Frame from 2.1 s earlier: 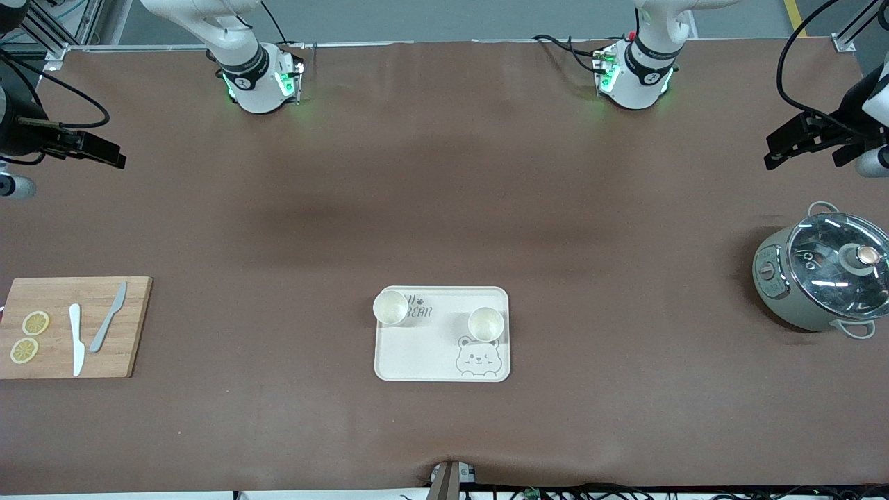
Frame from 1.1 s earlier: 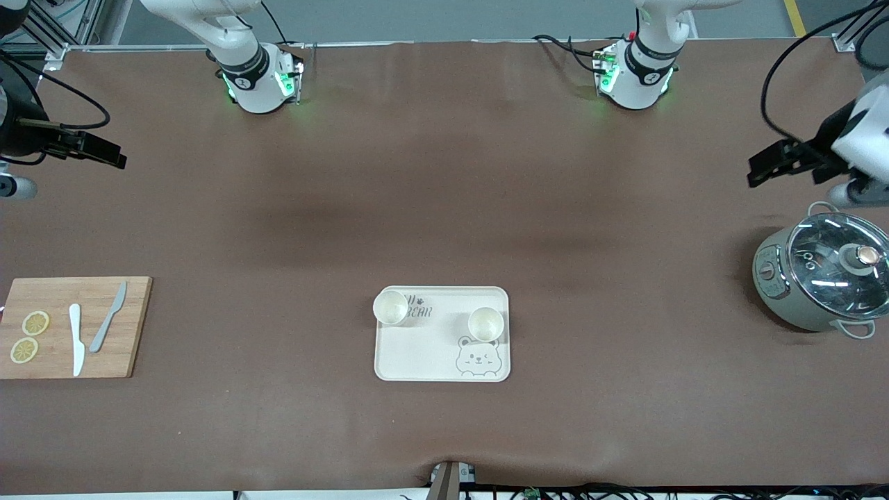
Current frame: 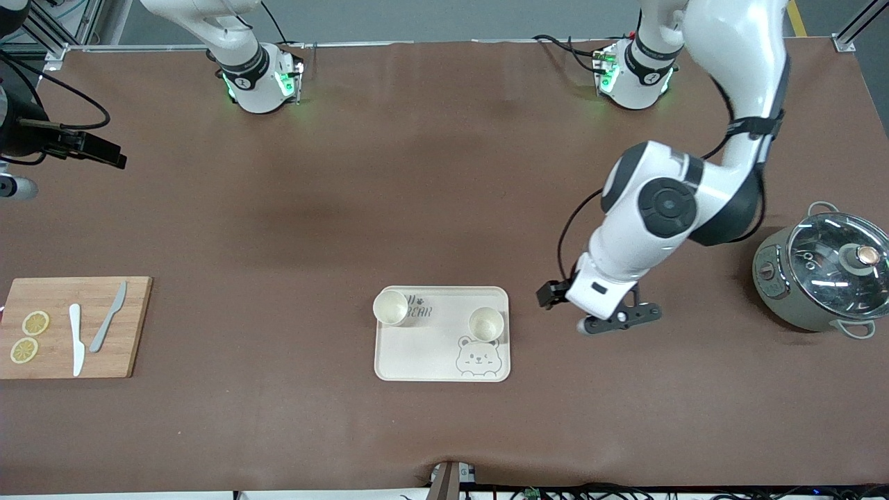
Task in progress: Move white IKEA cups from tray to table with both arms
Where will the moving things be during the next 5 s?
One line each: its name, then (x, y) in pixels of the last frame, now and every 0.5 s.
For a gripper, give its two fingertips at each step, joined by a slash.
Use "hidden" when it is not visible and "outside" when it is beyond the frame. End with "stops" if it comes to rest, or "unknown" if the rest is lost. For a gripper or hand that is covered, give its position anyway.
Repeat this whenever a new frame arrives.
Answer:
white cup: (485, 324) (485, 324) (485, 324) (483, 318) (490, 320) (539, 322) (607, 306) (631, 289) (648, 285) stops
robot's left gripper: (548, 305)/(591, 296) (506, 318)/(545, 308) (490, 312)/(518, 304) (490, 315)/(496, 314) (496, 324)/(497, 323) (555, 318)/(557, 317) (624, 304)/(626, 303) (646, 284)/(648, 283) (658, 280)/(659, 279) (663, 279)/(664, 278) (653, 277)/(661, 273)
robot's right gripper: (69, 154)/(123, 162) (69, 154)/(123, 162) (70, 153)/(123, 161) (70, 153)/(123, 161) (70, 153)/(123, 161) (73, 155)/(126, 164) (94, 187)/(145, 195) (116, 227)/(165, 232) (176, 259)/(218, 269) (292, 269)/(327, 289) (347, 269)/(374, 296)

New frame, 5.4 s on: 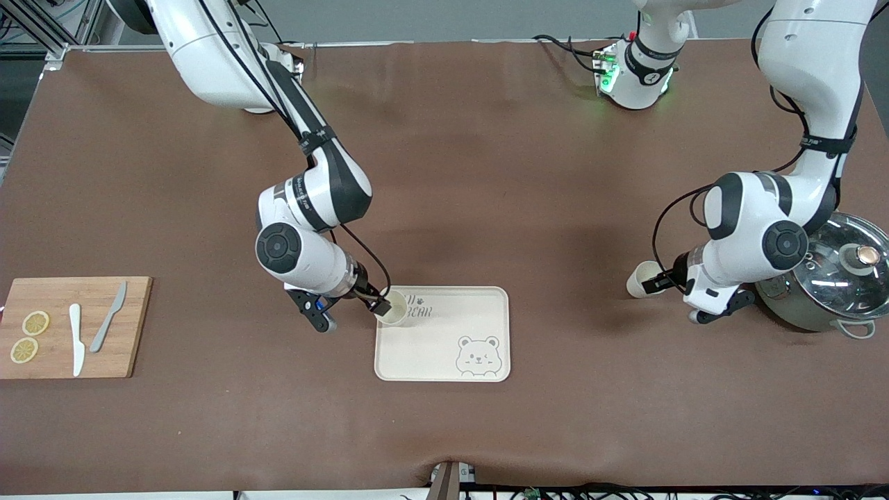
white cup: (392, 307) (392, 307) (394, 310) (311, 294) (231, 274) (201, 269) stops
robot's left gripper: (647, 287)/(672, 275) (665, 294)/(698, 277) (694, 291)/(729, 273) (734, 288)/(771, 269) (766, 260)/(809, 243) (793, 196)/(843, 183) (798, 190)/(851, 178) (791, 201)/(845, 190) (784, 204)/(839, 194) (764, 197)/(823, 190) (762, 195)/(821, 188)
robot's right gripper: (361, 278)/(385, 304) (383, 291)/(394, 305) (385, 300)/(386, 301) (299, 284)/(300, 285) (214, 268)/(215, 269) (184, 265)/(185, 265) (182, 261)/(184, 261) (168, 248)/(197, 249) (121, 251)/(162, 251) (86, 230)/(134, 225) (24, 188)/(79, 168)

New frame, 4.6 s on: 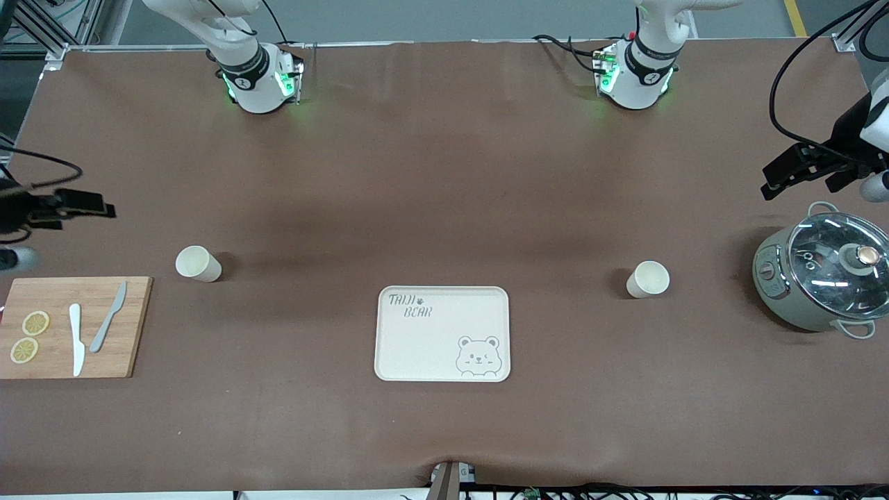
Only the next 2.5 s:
robot's left gripper: (766, 196)/(826, 188) (761, 193)/(821, 188) (762, 184)/(823, 180) (760, 177)/(820, 174) (750, 167)/(811, 165) (753, 166)/(814, 164)
robot's right gripper: (65, 223)/(114, 213) (13, 175)/(70, 151) (31, 155)/(90, 131) (40, 150)/(99, 131) stops

